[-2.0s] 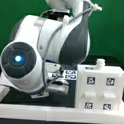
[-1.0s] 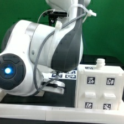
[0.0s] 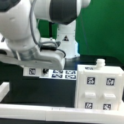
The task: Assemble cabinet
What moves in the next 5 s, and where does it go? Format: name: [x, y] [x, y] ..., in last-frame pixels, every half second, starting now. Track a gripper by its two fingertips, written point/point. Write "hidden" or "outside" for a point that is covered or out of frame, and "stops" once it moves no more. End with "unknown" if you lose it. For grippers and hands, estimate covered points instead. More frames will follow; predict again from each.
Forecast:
white cabinet top block: [36, 68] [36, 66] [35, 75] [32, 79] [31, 79] stops
gripper: [27, 70]/[43, 72] [26, 62]/[43, 63] [26, 69]/[43, 71] [23, 71]/[40, 74] [19, 71]/[42, 75] [17, 65]/[42, 67] [8, 67]/[34, 67] [14, 71]/[40, 71] [16, 72]/[40, 72] [16, 74]/[40, 75] [18, 73]/[41, 75]

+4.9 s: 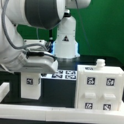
white cabinet top block: [31, 80] [31, 80] [30, 80] [33, 74] [47, 53] [54, 50] [73, 48] [84, 53] [90, 53] [94, 52] [96, 54]
white cabinet body with doors: [99, 89] [99, 89] [99, 89] [99, 89] [99, 89] [99, 89] [99, 89] [99, 89] [101, 88] [102, 88] [100, 88]
gripper: [18, 73]/[41, 74] [19, 78]/[41, 80] [22, 78]/[38, 80] [27, 66]/[44, 67] [34, 56]/[51, 56] [50, 49]/[69, 49] [56, 48]/[75, 49] [75, 55]/[94, 55] [87, 54]/[108, 54] [83, 52]/[103, 53] [86, 55]/[106, 56]

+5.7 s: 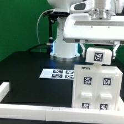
white cabinet top block: [99, 56] [93, 58] [91, 59] [91, 59] [91, 59] [90, 59] [91, 59] [95, 59] [97, 60] stops
white cabinet body with doors: [96, 89] [92, 89] [91, 89] [91, 89] [91, 89] [91, 89] [92, 89] [95, 89] [96, 89] [97, 90] [97, 90]
gripper: [87, 57]/[108, 58] [81, 59]/[102, 61] [82, 59]/[103, 61] [78, 53]/[108, 54] [75, 55]/[106, 54] [75, 59]/[106, 60] [79, 59]/[100, 60] [88, 58]/[100, 62] [91, 58]/[97, 62] [98, 59]/[95, 63] [97, 52]/[102, 57]

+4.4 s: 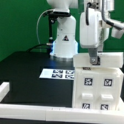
white cabinet top block: [98, 60] [98, 60] [98, 60] [98, 60] [98, 60] [98, 60] [98, 60] [98, 60] [98, 60] [99, 61] [100, 61]
gripper: [98, 59]/[94, 63] [97, 55]/[99, 60] [94, 49]/[110, 52] [93, 50]/[123, 48] [92, 51]/[123, 49] [92, 48]/[120, 47] [97, 50]/[109, 47] [97, 58]/[109, 53] [92, 61]/[106, 57] [91, 60]/[106, 59] [90, 59]/[111, 61]

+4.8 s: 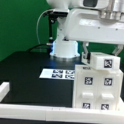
white cabinet body with doors: [98, 89] [100, 90] [100, 89] [101, 89] [101, 89] [100, 89] stops
gripper: [89, 59]/[109, 60] [89, 59]/[110, 62] [94, 58]/[105, 64] [100, 58]/[100, 64] [103, 58]/[98, 63] [102, 48]/[109, 54] [95, 48]/[116, 52] [94, 50]/outside [93, 52]/[123, 50] [96, 52]/[117, 51] [96, 58]/[111, 56]

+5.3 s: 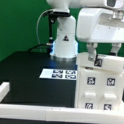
gripper: [94, 60]/[110, 59] [94, 59]/[110, 60] [92, 58]/[113, 62] [93, 58]/[109, 62] [96, 58]/[105, 62] [101, 58]/[99, 62] [100, 51]/[106, 55] [95, 50]/[115, 53] [91, 49]/[122, 49] [88, 49]/[118, 49] [88, 49]/[113, 50]

